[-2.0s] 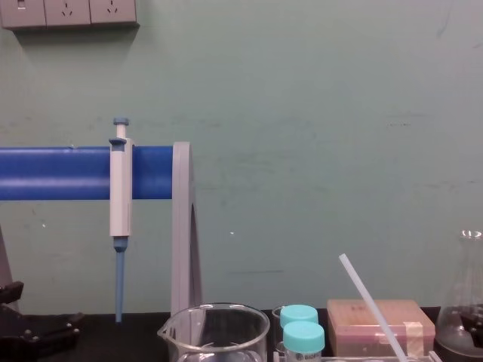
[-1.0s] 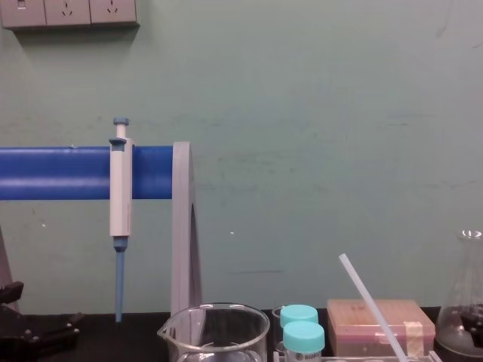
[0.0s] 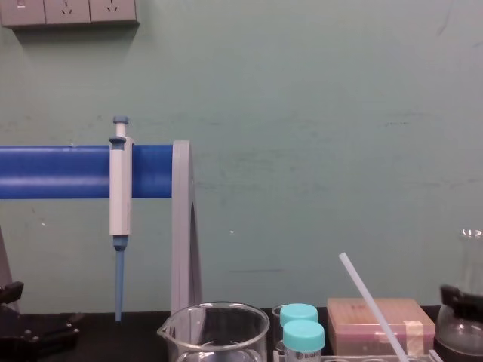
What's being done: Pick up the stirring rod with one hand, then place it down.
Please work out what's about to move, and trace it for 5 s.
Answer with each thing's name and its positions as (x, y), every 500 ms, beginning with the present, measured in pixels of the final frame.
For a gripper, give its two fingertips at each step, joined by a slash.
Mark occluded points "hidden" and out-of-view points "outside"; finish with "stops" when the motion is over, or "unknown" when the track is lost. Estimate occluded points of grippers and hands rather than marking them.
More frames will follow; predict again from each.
white translucent stirring rod: (402, 360) (402, 360) (402, 360) (402, 360) (402, 360) (402, 360) (401, 357) (398, 344) (411, 310) (431, 206) (442, 147)
right black gripper: (443, 295)/(481, 279) (369, 266)/(415, 250) (328, 290)/(372, 268) (329, 309)/(374, 284) (330, 315)/(372, 291) (337, 310)/(365, 294) (348, 302)/(359, 296) (353, 284)/(361, 281) (376, 246)/(384, 241) (412, 142)/(419, 139) (425, 86)/(433, 84)

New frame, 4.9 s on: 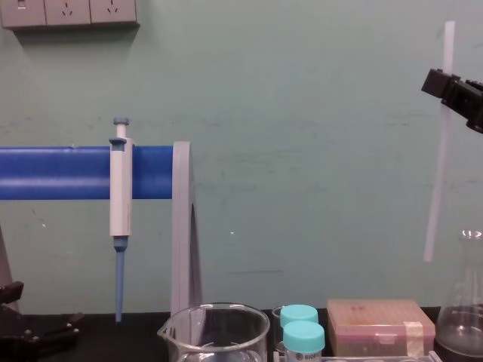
white translucent stirring rod: (442, 142) (445, 167) (442, 179) (439, 188) (436, 198) (435, 205) (434, 213) (432, 230) (430, 263) (426, 286) (423, 318)
right black gripper: (426, 81)/(433, 79) (425, 105)/(432, 103) (420, 117)/(428, 115) (415, 126)/(422, 124) (411, 136)/(417, 134) (409, 143)/(415, 141) (408, 151)/(414, 148) (406, 168)/(413, 164) (405, 198)/(412, 195) (401, 219)/(408, 216) (397, 251)/(405, 246)

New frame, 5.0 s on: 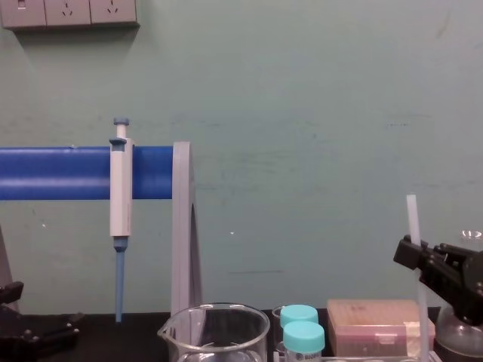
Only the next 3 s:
white translucent stirring rod: (423, 318) (423, 335) (423, 347) (422, 352) (413, 356) (406, 358) (406, 358)
right black gripper: (397, 251)/(405, 246) (398, 268)/(405, 263) (396, 280)/(403, 274) (395, 284)/(402, 278) (385, 286)/(404, 270) (378, 293)/(408, 265) (377, 287)/(413, 258)

